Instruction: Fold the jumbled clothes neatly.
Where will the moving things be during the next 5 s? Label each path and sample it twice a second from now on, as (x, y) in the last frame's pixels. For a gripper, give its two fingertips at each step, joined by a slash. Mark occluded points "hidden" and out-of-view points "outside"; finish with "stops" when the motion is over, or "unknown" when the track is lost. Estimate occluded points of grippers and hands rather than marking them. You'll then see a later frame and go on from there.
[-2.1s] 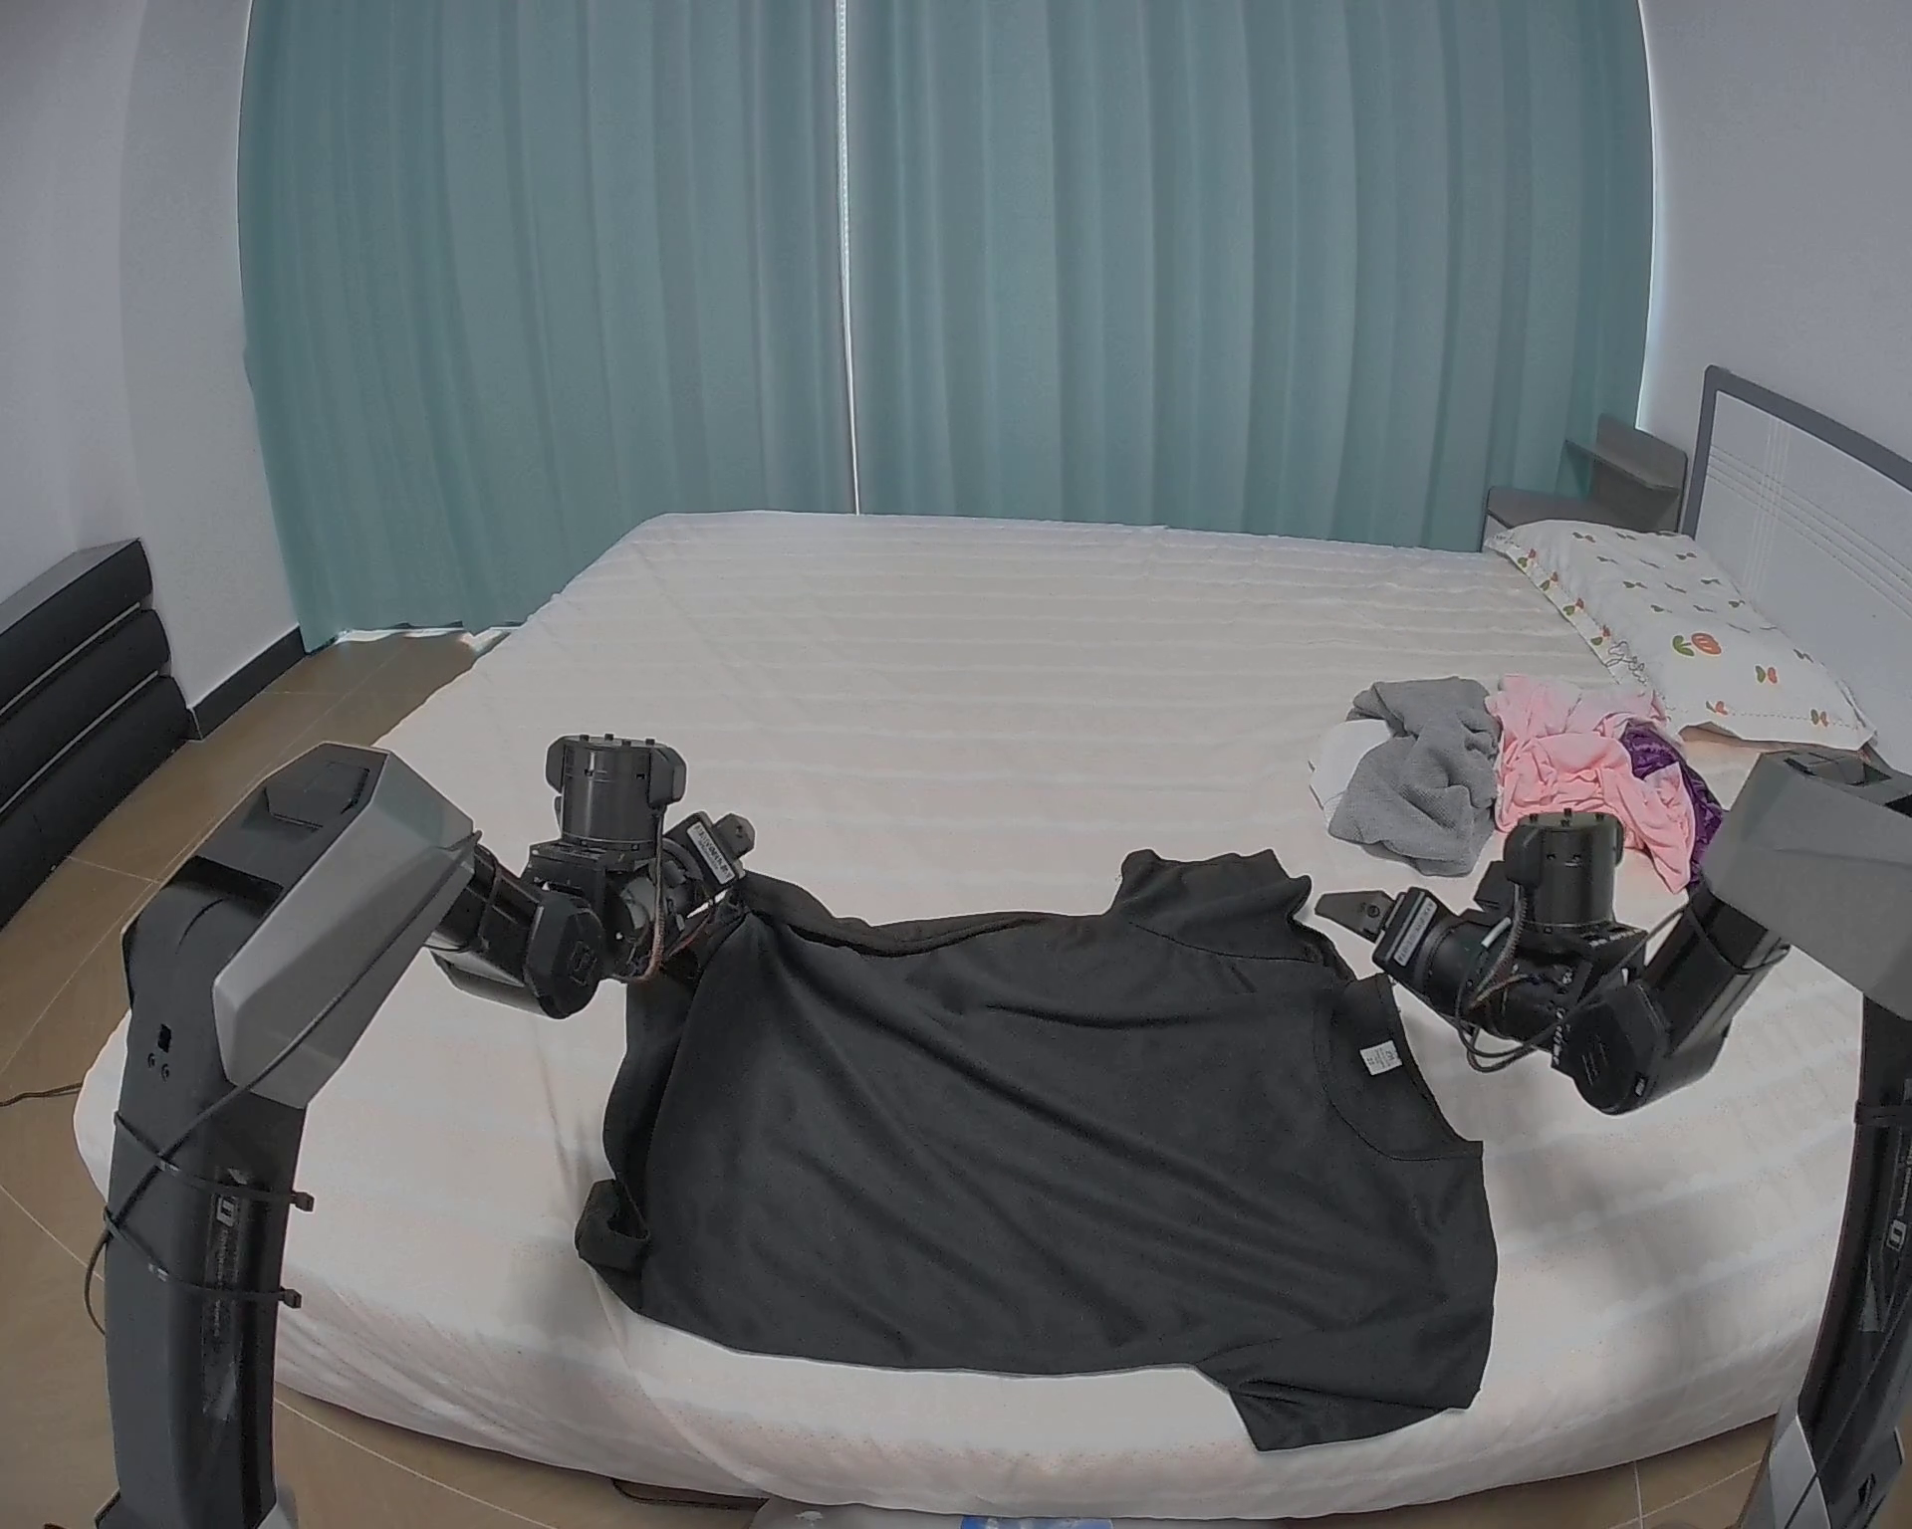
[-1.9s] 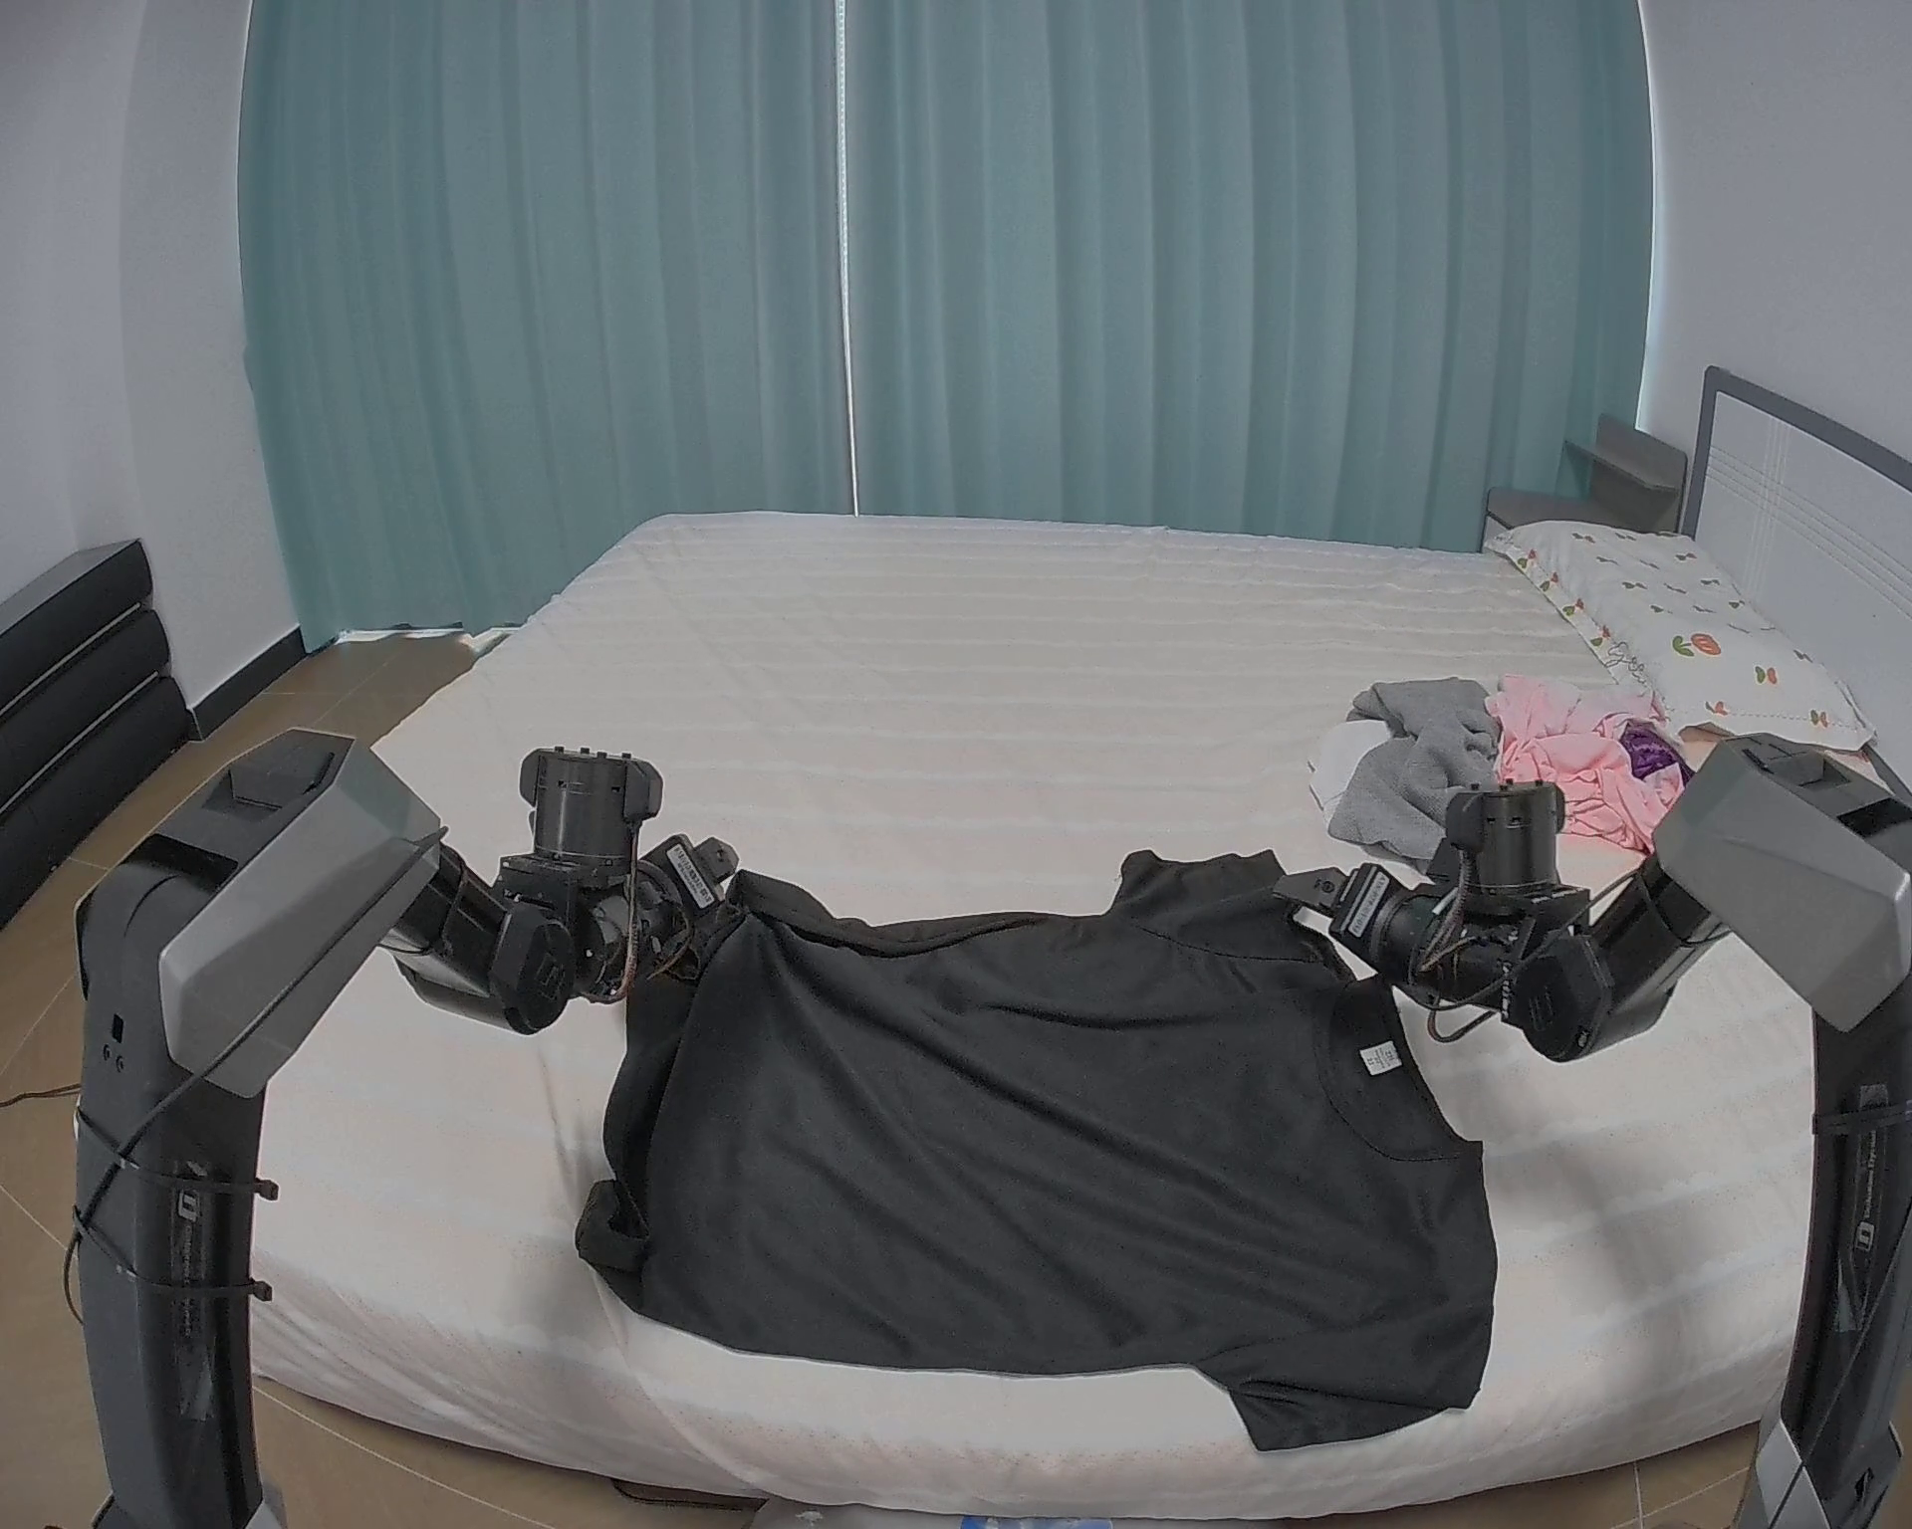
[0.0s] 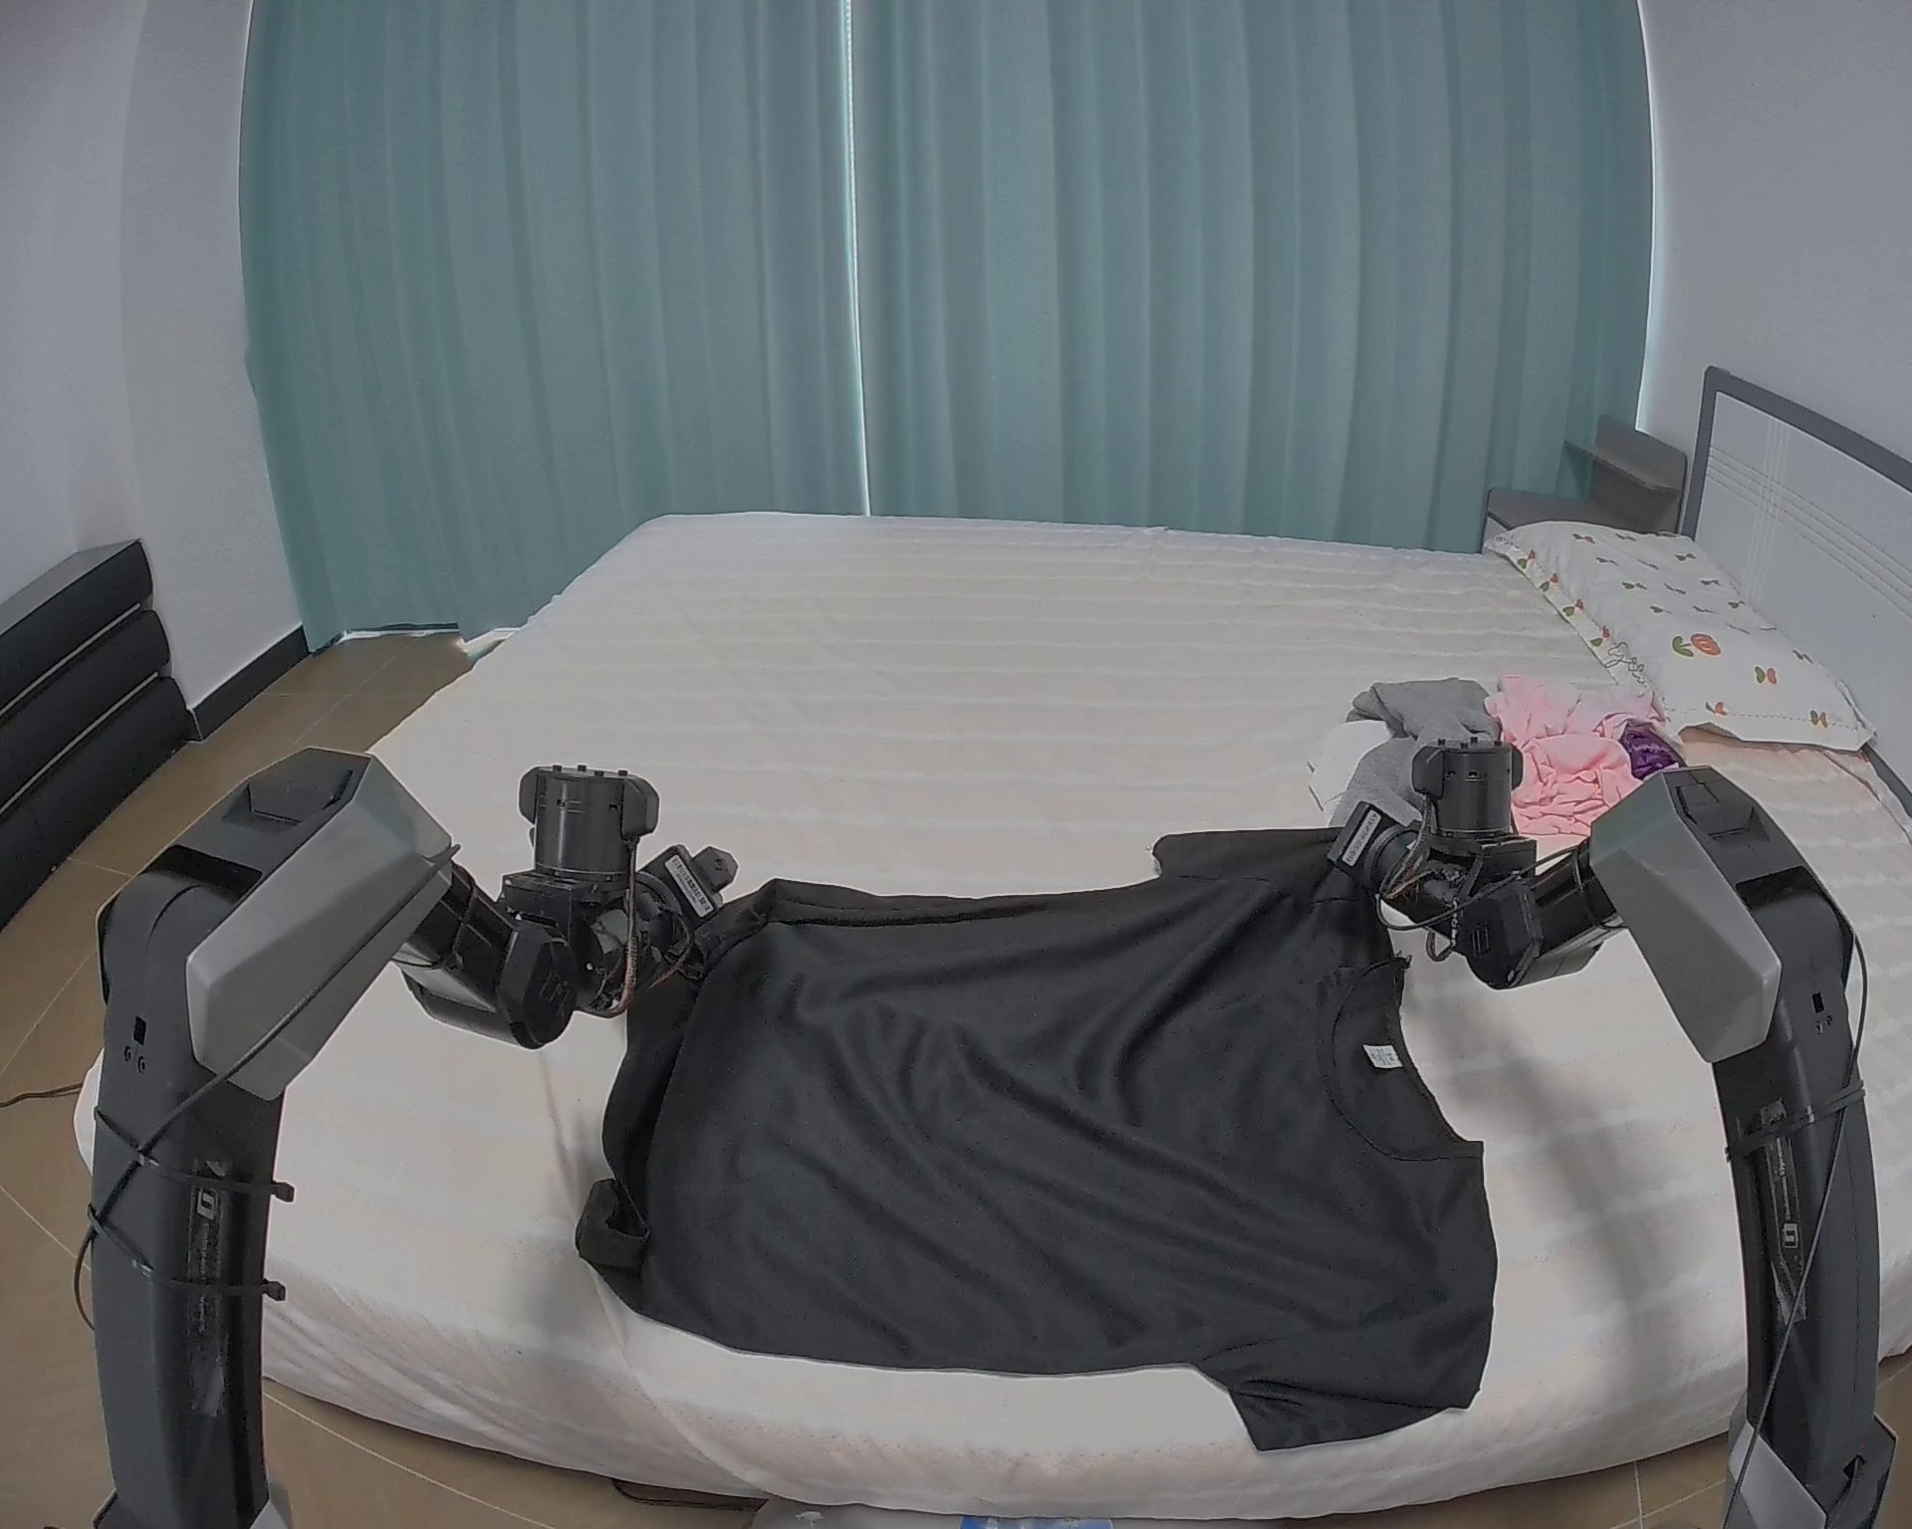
black T-shirt: (1058, 1123) (1058, 1123) (1049, 1109) (1040, 1095) (1037, 1075) (1049, 1093) stops
robot's left gripper: (630, 935)/(727, 866) (651, 943)/(748, 877) (688, 906)/(693, 902) (655, 809)/(660, 804) (631, 799)/(636, 795) (607, 801)/(612, 797) (604, 804)/(608, 799) (607, 842)/(674, 785) (678, 889)/(769, 819) (683, 905)/(775, 837) (682, 914)/(776, 848)
robot's right gripper: (1357, 849)/(1362, 852) (1353, 857)/(1358, 861) (1357, 857)/(1361, 860) (1368, 801)/(1372, 805) (1385, 754)/(1389, 757) (1371, 725)/(1375, 728) (1348, 757)/(1366, 770) (1336, 782)/(1415, 840) (1406, 778)/(1482, 842) (1399, 786)/(1472, 853) (1397, 791)/(1471, 858)

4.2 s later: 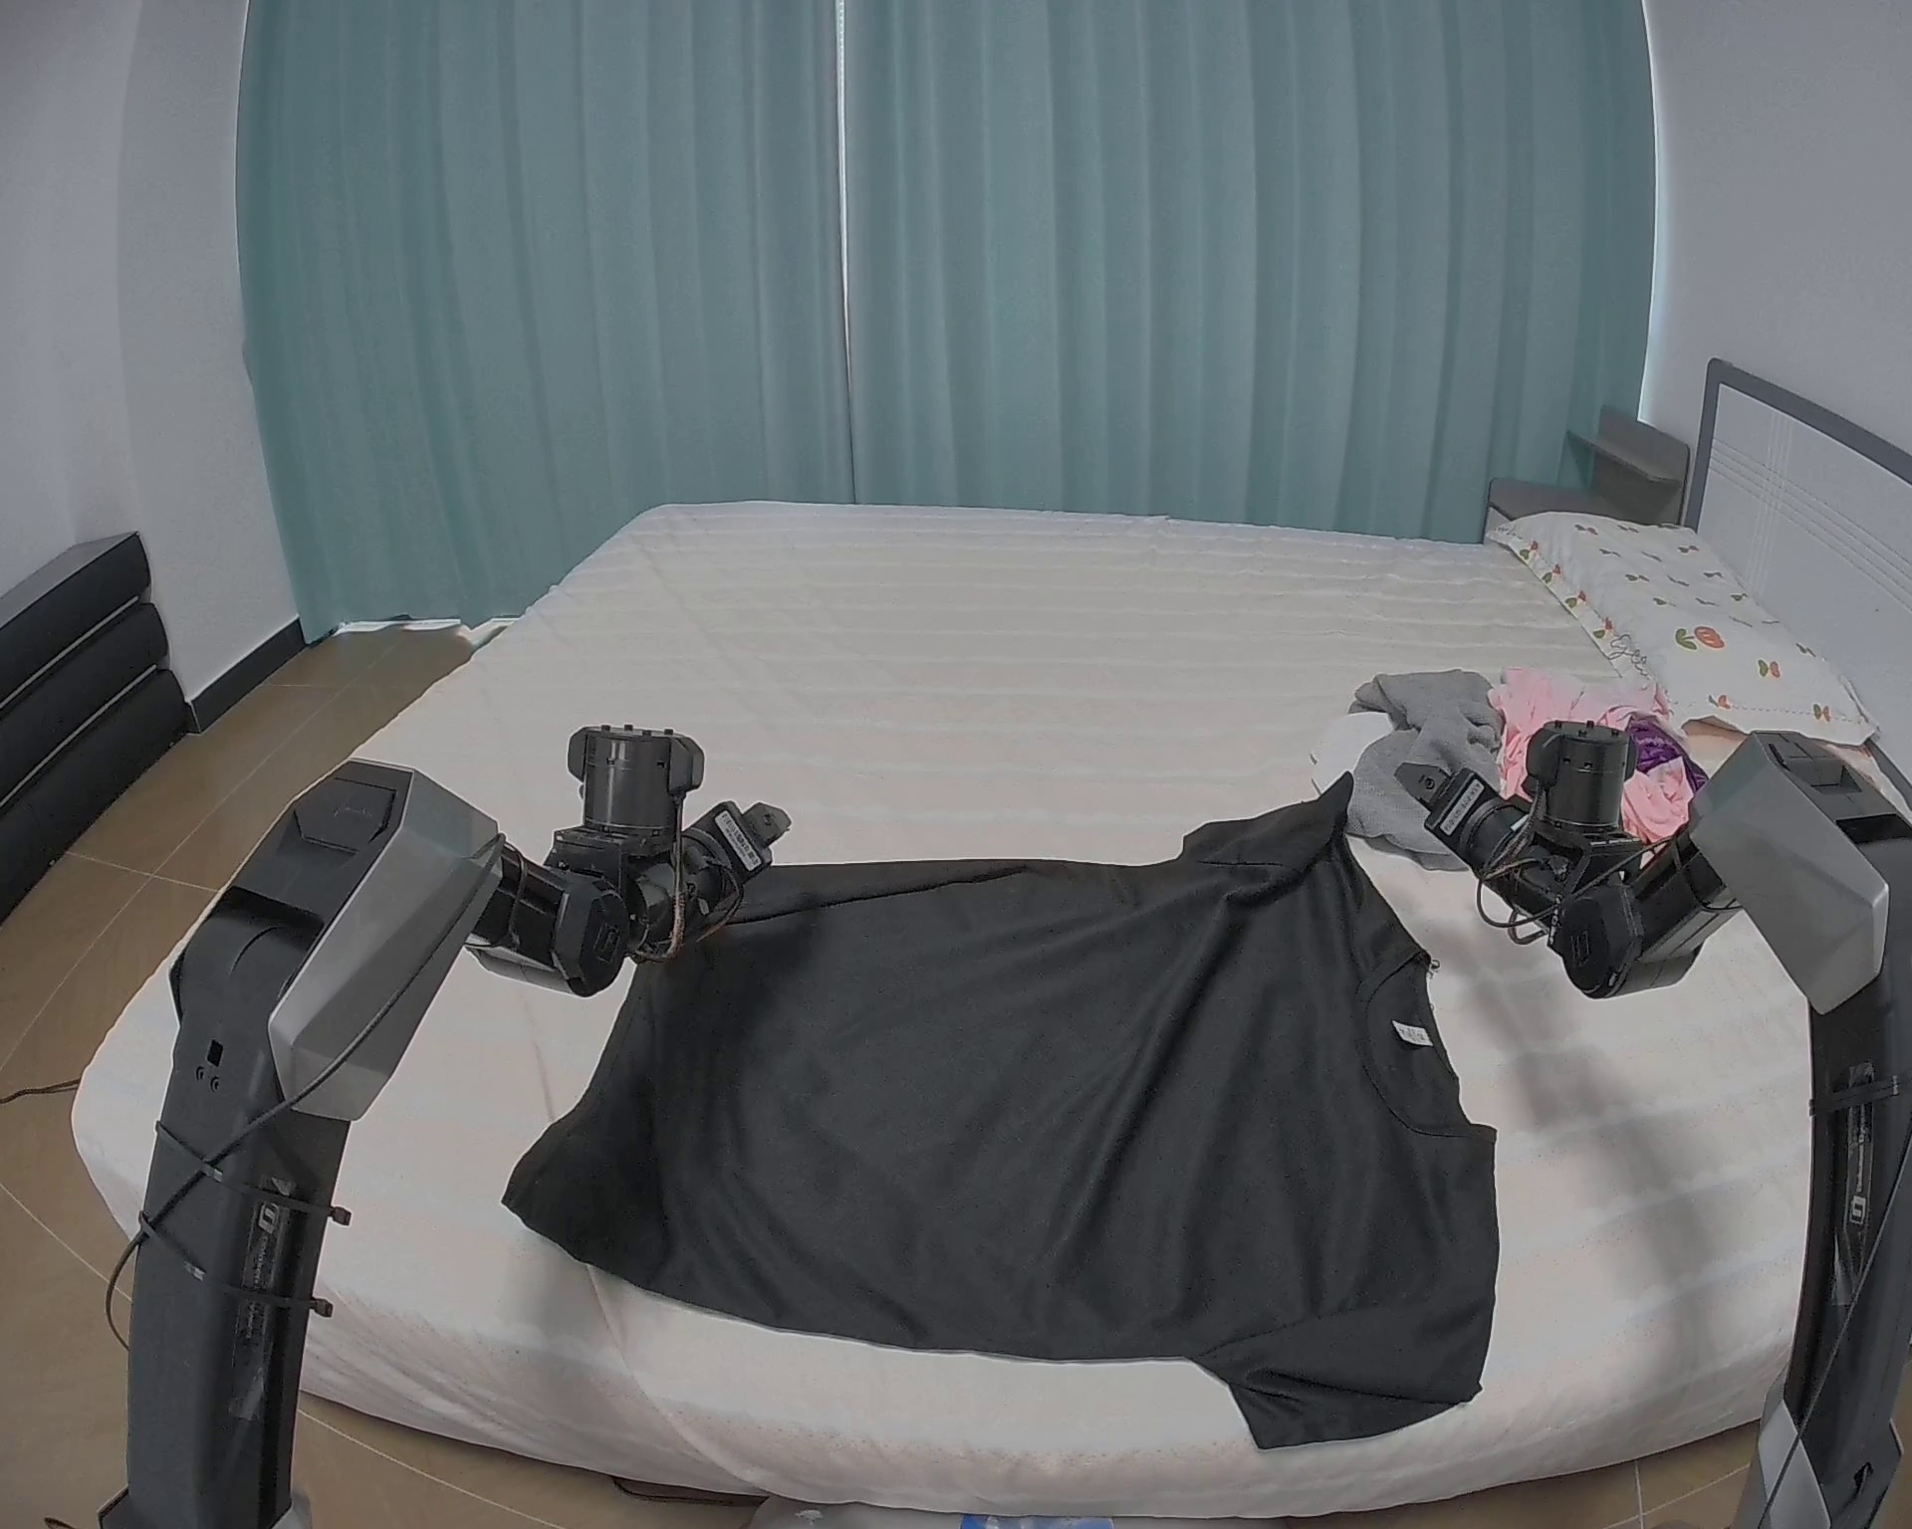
robot's left gripper: (684, 891)/(775, 822) (684, 909)/(777, 842) (679, 923)/(773, 859) (693, 893)/(717, 877) (651, 805)/(656, 801) (638, 802)/(643, 798) (621, 809)/(626, 805) (619, 821)/(624, 817) stops
robot's right gripper: (1403, 780)/(1477, 848) (1399, 787)/(1472, 854) (1396, 794)/(1469, 861) (1386, 802)/(1461, 869) (1354, 820)/(1430, 884) (1330, 814)/(1405, 876) (1333, 850)/(1368, 876) (1353, 794)/(1357, 797) (1361, 778)/(1377, 792) (1325, 849)/(1402, 902) (1354, 858)/(1359, 861)

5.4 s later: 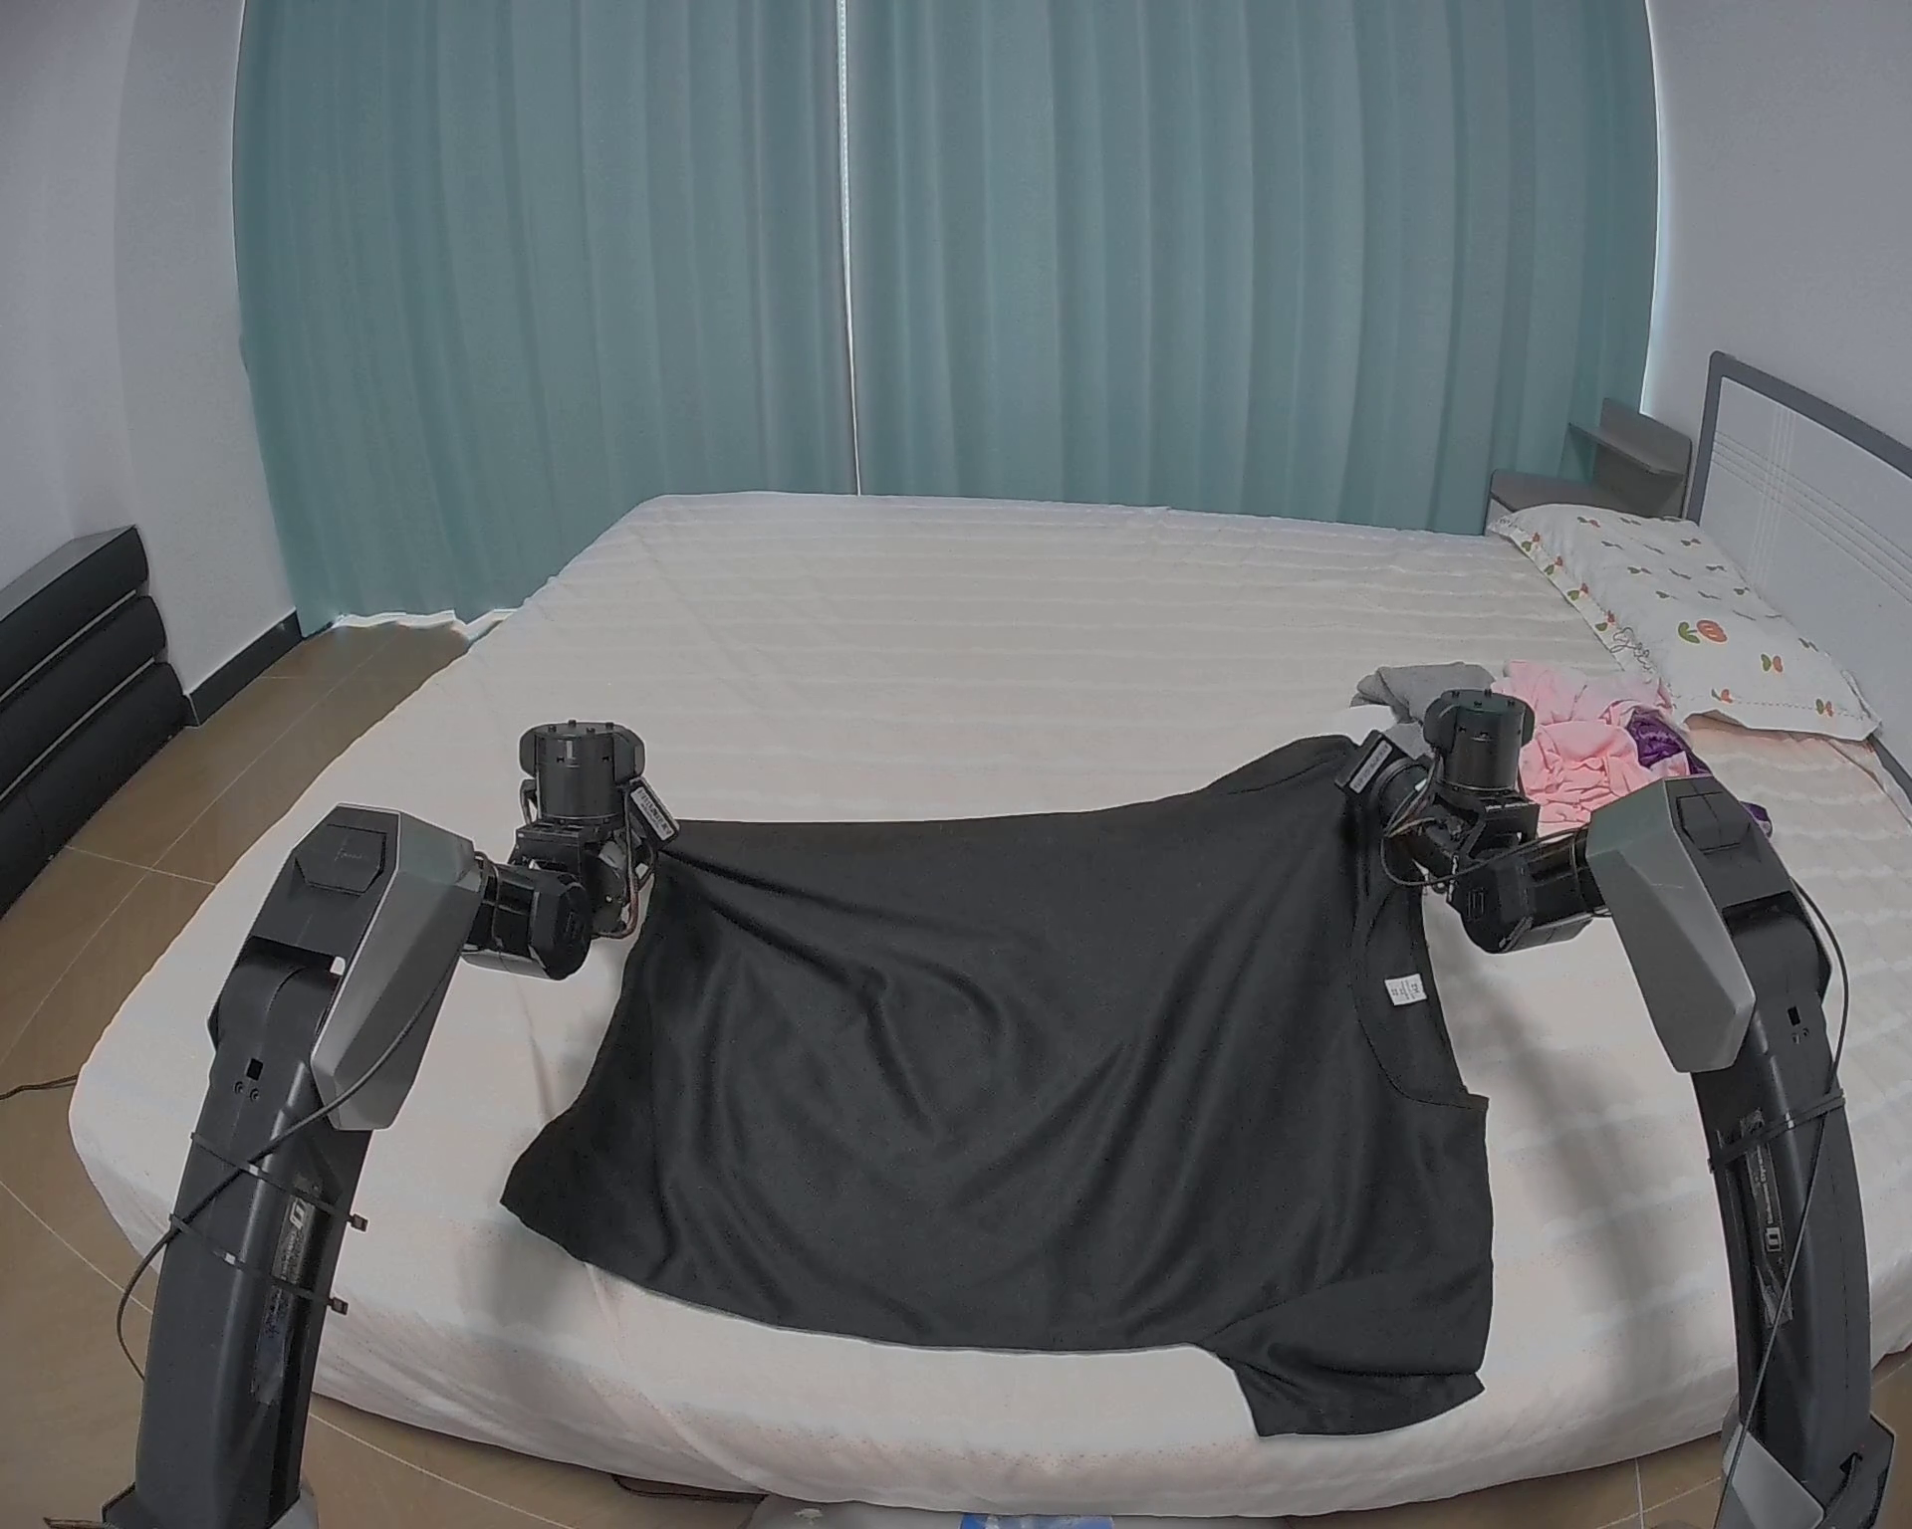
black T-shirt: (1037, 1078) (1038, 1025) (1031, 1045) (1034, 1070) (1034, 1072) (1034, 1072) (1034, 1072) (1034, 1072) (1031, 1043) (1013, 1042) (995, 1048)
robot's left gripper: (608, 821)/(613, 818) (599, 766)/(604, 762) (608, 776)/(612, 773) (582, 834)/(647, 786) (538, 870)/(629, 795) (501, 999)/(597, 906) (505, 1165)/(599, 1069) (512, 1187)/(606, 1093) (524, 1187)/(609, 1082) (526, 1187)/(612, 1085) (497, 1207)/(592, 1122)
robot's right gripper: (1368, 766)/(1372, 769) (1384, 686)/(1388, 690) (1362, 773)/(1367, 776) (1330, 774)/(1401, 821) (1358, 822)/(1443, 878) (1423, 968)/(1511, 1028) (1444, 1116)/(1533, 1166) (1435, 1168)/(1525, 1212) (1432, 1158)/(1520, 1202) (1418, 1169)/(1504, 1218) (1411, 1182)/(1498, 1230)

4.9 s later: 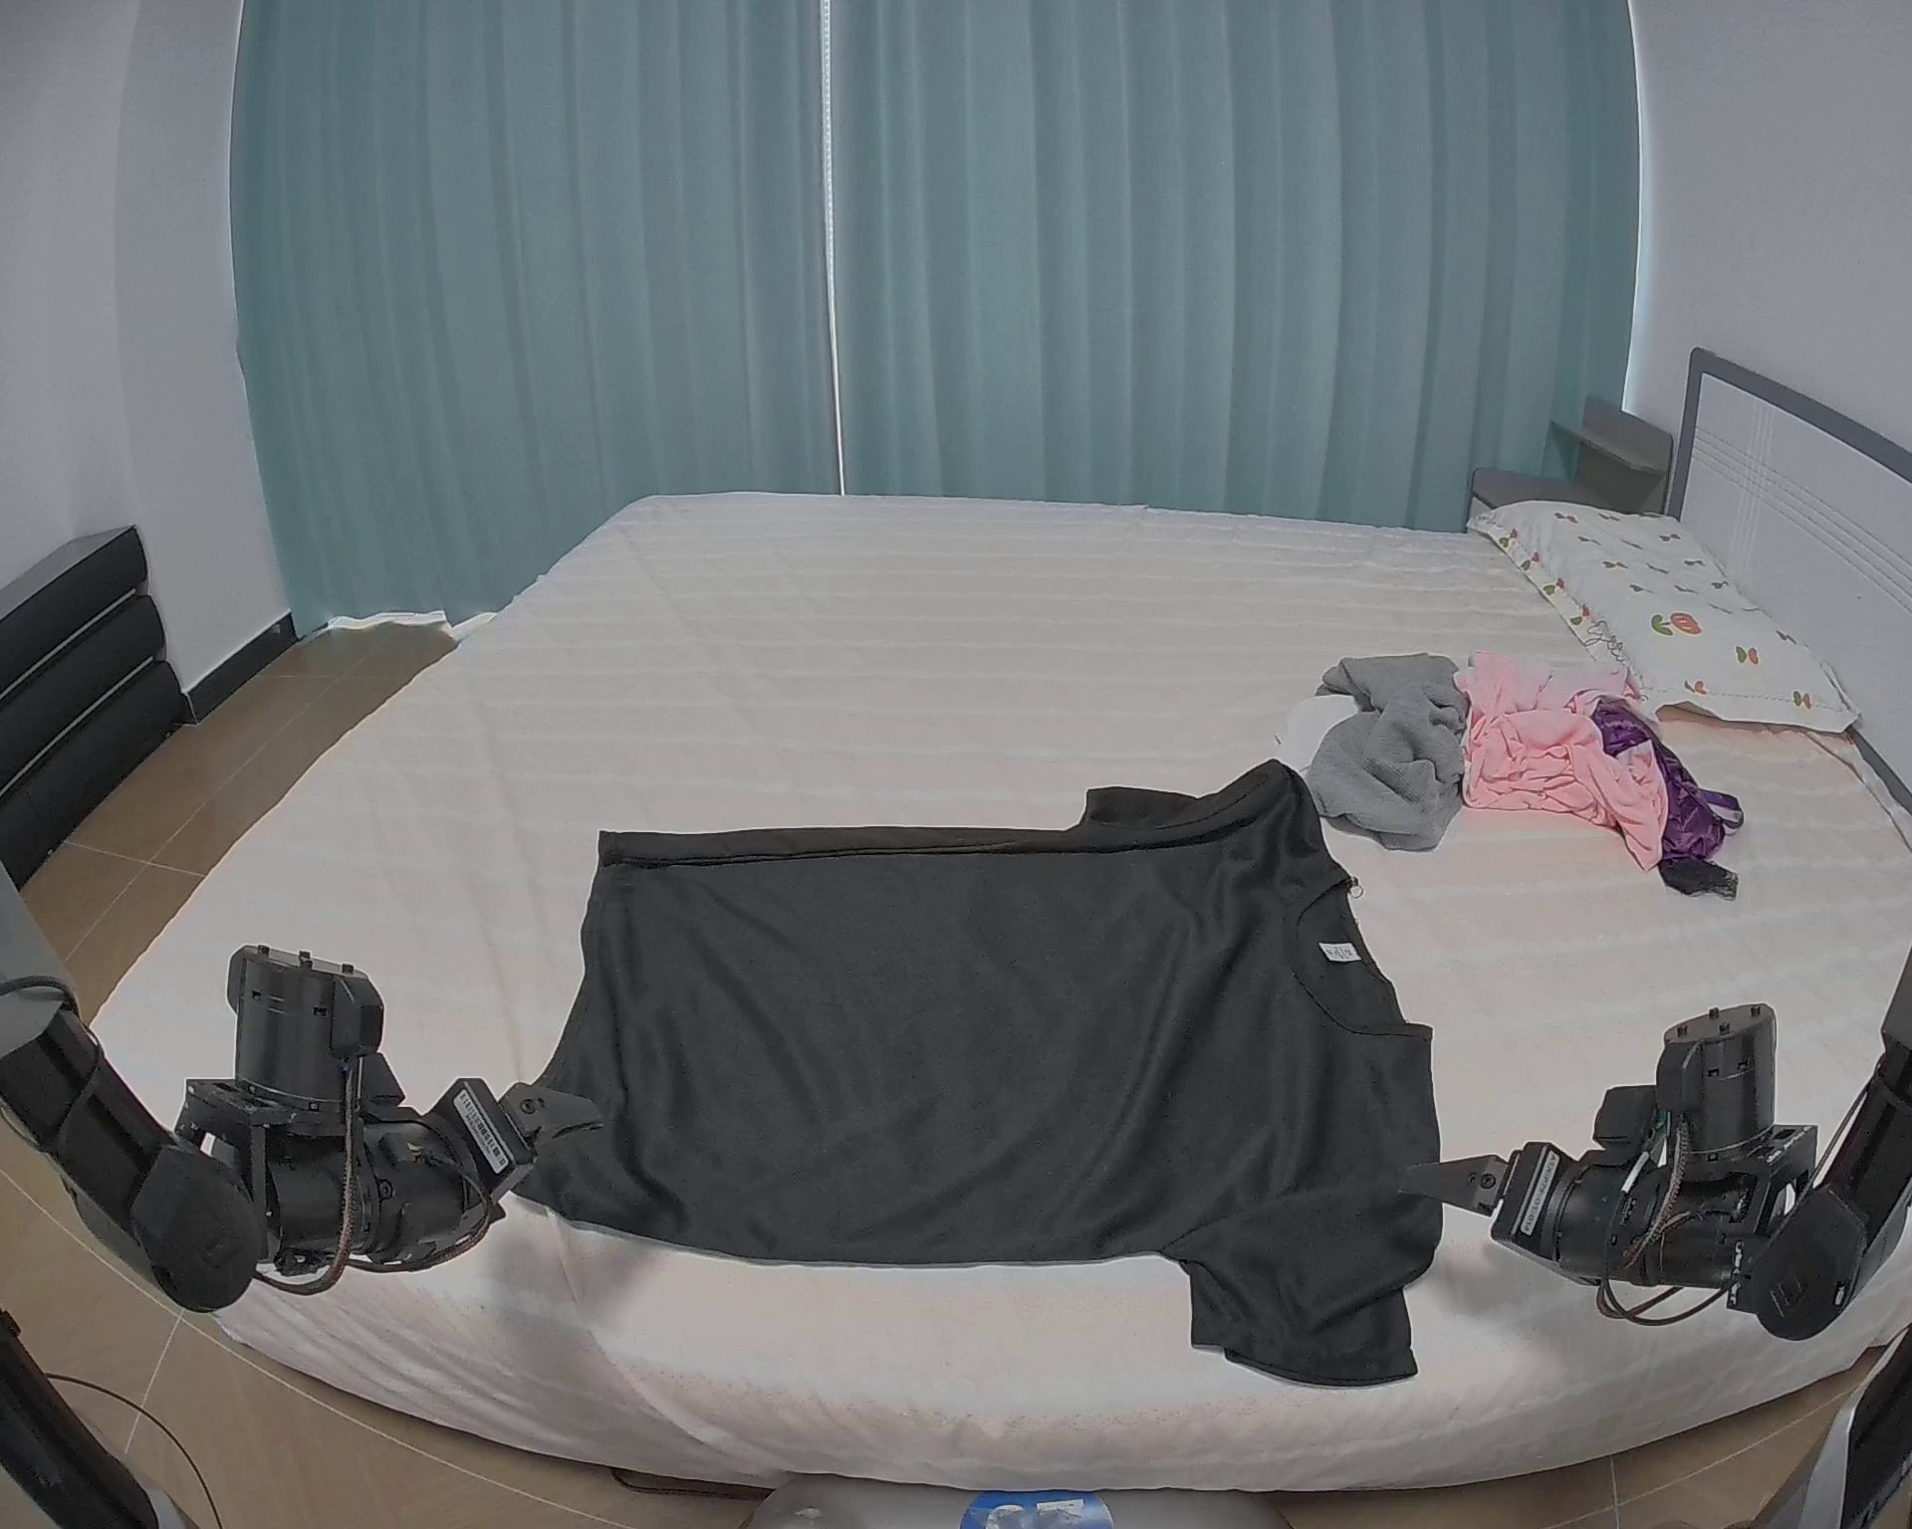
robot's left gripper: (500, 1204)/(593, 1114) (494, 1204)/(586, 1121) (497, 1201)/(585, 1120) (517, 1176)/(522, 1170) (493, 1217)/(499, 1213) (453, 1205)/(459, 1202) stops
robot's right gripper: (1411, 1180)/(1498, 1228) (1404, 1191)/(1492, 1238) (1401, 1197)/(1490, 1244) (1401, 1202)/(1490, 1248) (1379, 1245)/(1472, 1287) (1386, 1173)/(1477, 1224) (1415, 1156)/(1420, 1159) (1385, 1106)/(1391, 1110) (1365, 1085)/(1453, 1140) (1367, 1193)/(1454, 1233) (1350, 1226)/(1439, 1257)

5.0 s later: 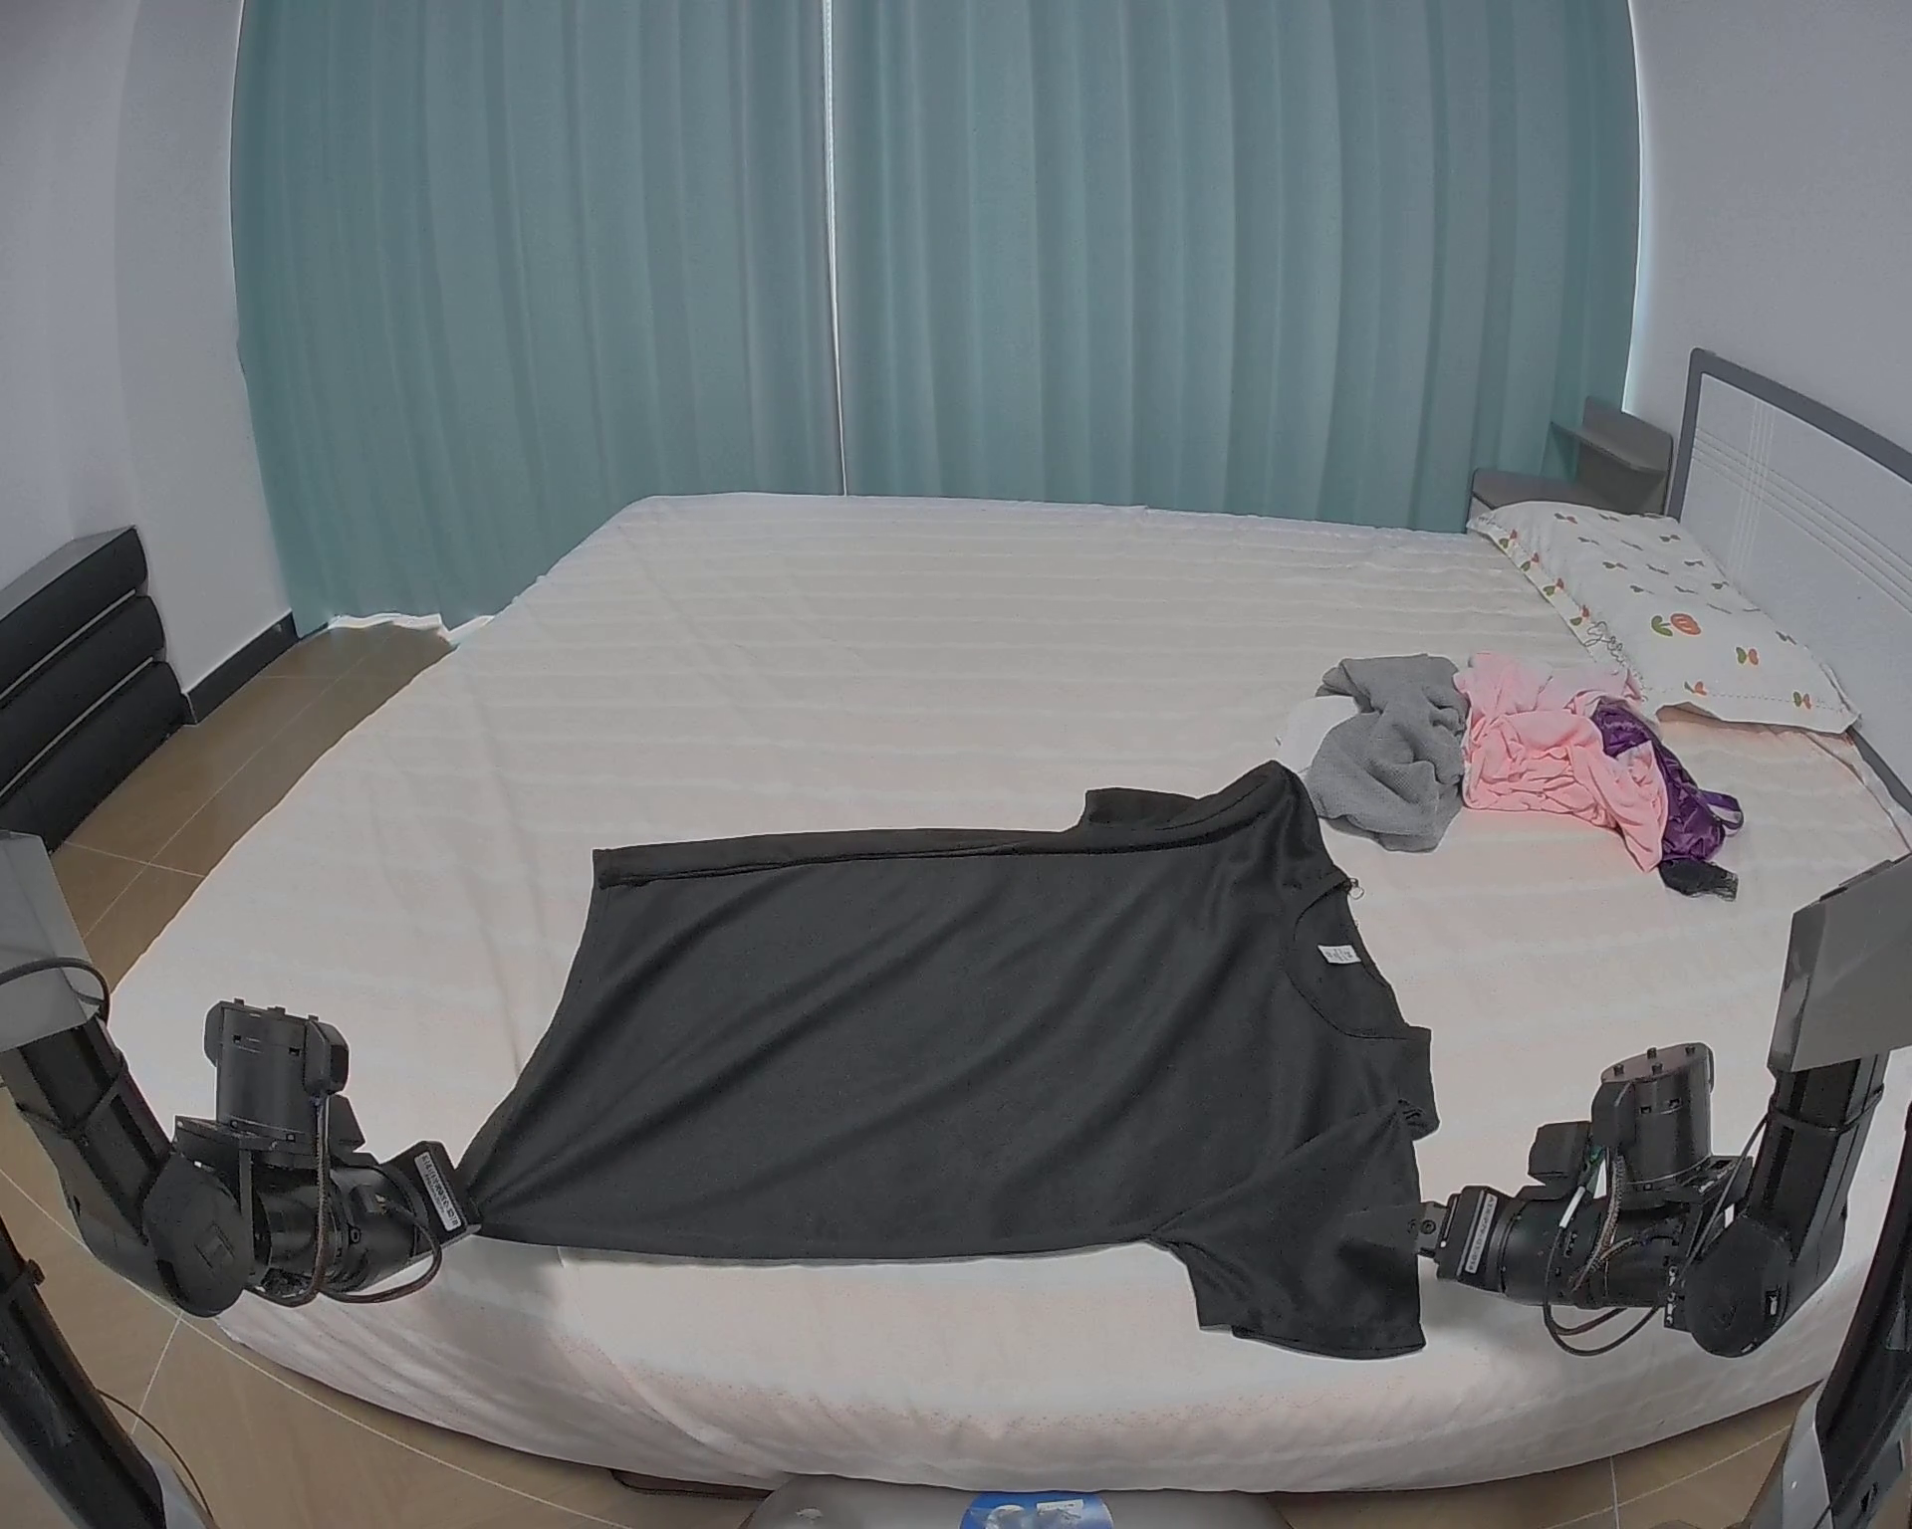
black T-shirt: (983, 1045) (984, 1046) (988, 1049) (996, 1059) (1003, 1082) (1000, 1097) stops
robot's left gripper: (463, 1212)/(469, 1208) (465, 1214)/(472, 1211) (463, 1217)/(469, 1214) (459, 1227)/(466, 1224) (450, 1246)/(456, 1243) (453, 1274)/(460, 1272) (419, 1289)/(536, 1260) (416, 1238)/(523, 1186) (413, 1230)/(520, 1177) (415, 1232)/(522, 1180) (432, 1215)/(536, 1153)
robot's right gripper: (1350, 1226)/(1439, 1257) (1367, 1238)/(1414, 1254) (1429, 1267)/(1434, 1269) (1472, 1308)/(1477, 1309) (1516, 1312)/(1520, 1312) (1507, 1360)/(1512, 1360) (1442, 1318)/(1531, 1319) (1394, 1205)/(1481, 1231) (1442, 1266)/(1447, 1268) (1462, 1294)/(1487, 1301) (1416, 1244)/(1500, 1279)

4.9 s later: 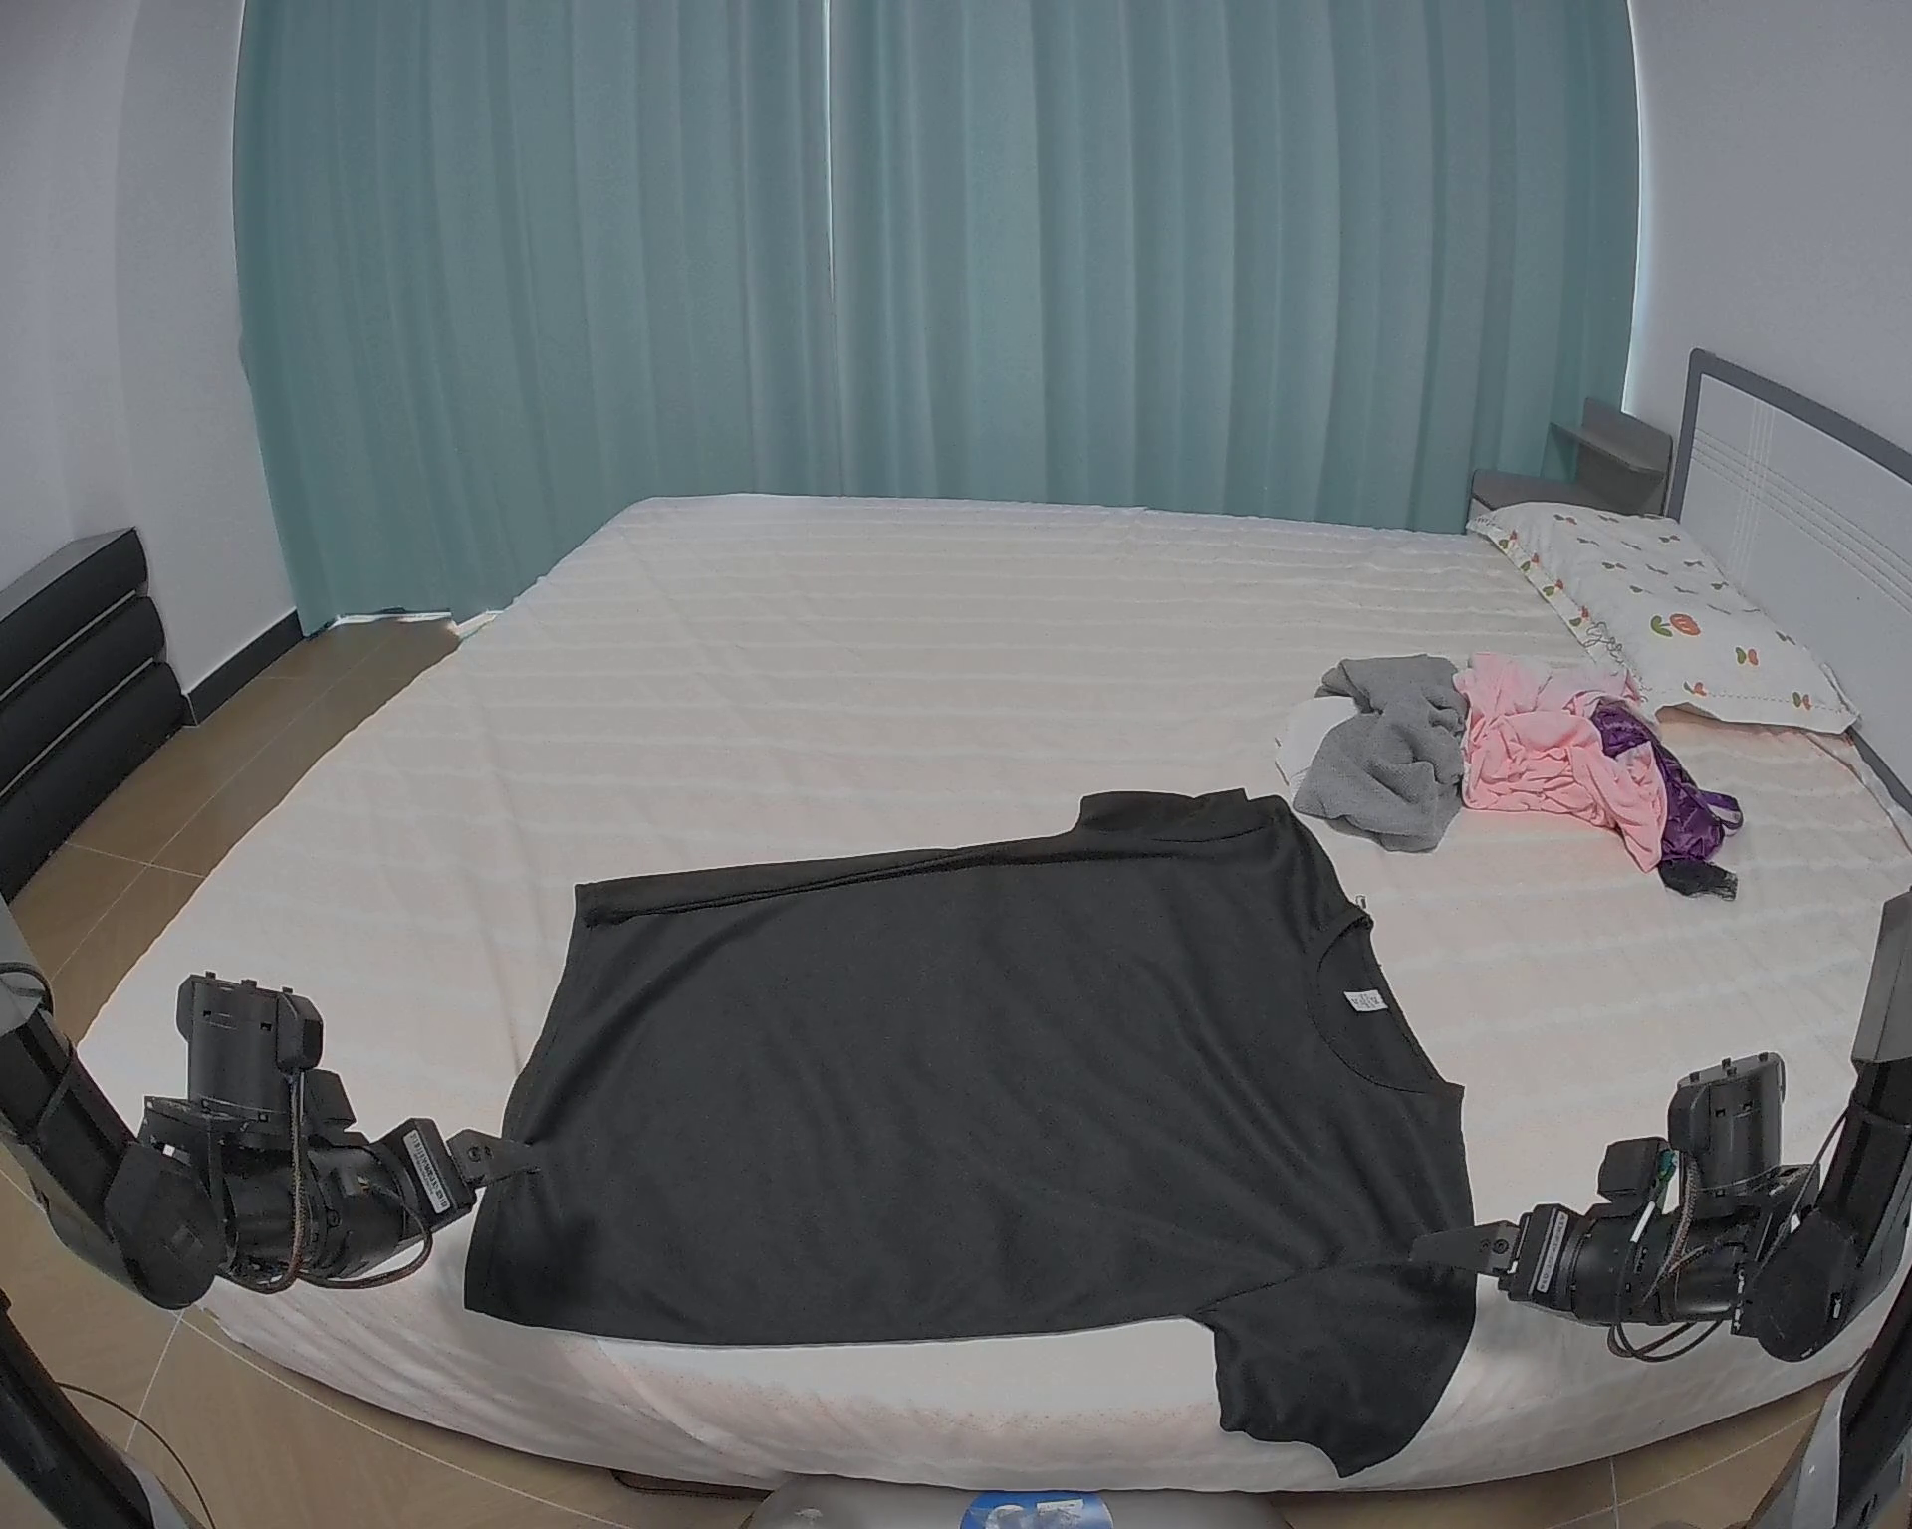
black T-shirt: (1004, 1108) (1010, 1108) (1022, 1122) (1037, 1145) stops
robot's left gripper: (427, 1219)/(531, 1159) (436, 1200)/(538, 1135) (436, 1189)/(535, 1115) (435, 1148)/(532, 1071) (482, 994)/(578, 909) (617, 964)/(709, 888) (636, 932)/(723, 862) (609, 831)/(681, 752) (595, 890)/(669, 814) (617, 861)/(632, 845) (603, 829)/(607, 825)

